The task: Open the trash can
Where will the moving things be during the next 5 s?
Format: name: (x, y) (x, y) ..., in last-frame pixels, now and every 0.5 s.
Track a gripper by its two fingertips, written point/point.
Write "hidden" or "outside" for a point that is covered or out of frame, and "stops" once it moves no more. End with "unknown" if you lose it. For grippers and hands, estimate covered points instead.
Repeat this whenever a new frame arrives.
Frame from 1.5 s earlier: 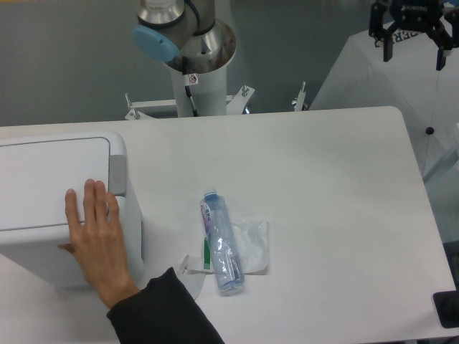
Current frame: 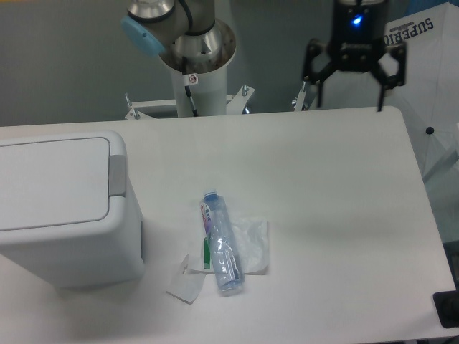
gripper: (381, 107)/(325, 104) (290, 145)/(237, 142) (252, 177)/(197, 171) (220, 178)/(166, 170) (200, 185)/(147, 175) (189, 189)/(137, 179) (182, 189)/(130, 179) (180, 191)/(128, 181) (177, 192)/(126, 181) (177, 192)/(126, 181) (173, 192)/(122, 182)

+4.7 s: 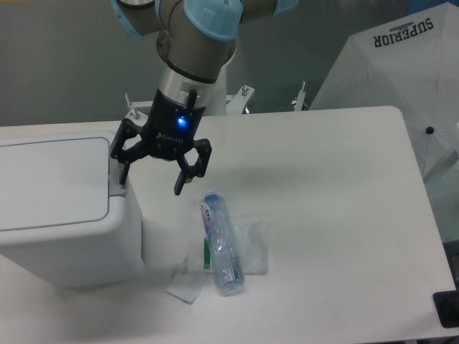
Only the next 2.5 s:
gripper: (176, 192)/(125, 181) (173, 192)/(122, 181) (173, 192)/(122, 182) (174, 194)/(123, 183) (173, 191)/(121, 180) (192, 185)/(131, 172)

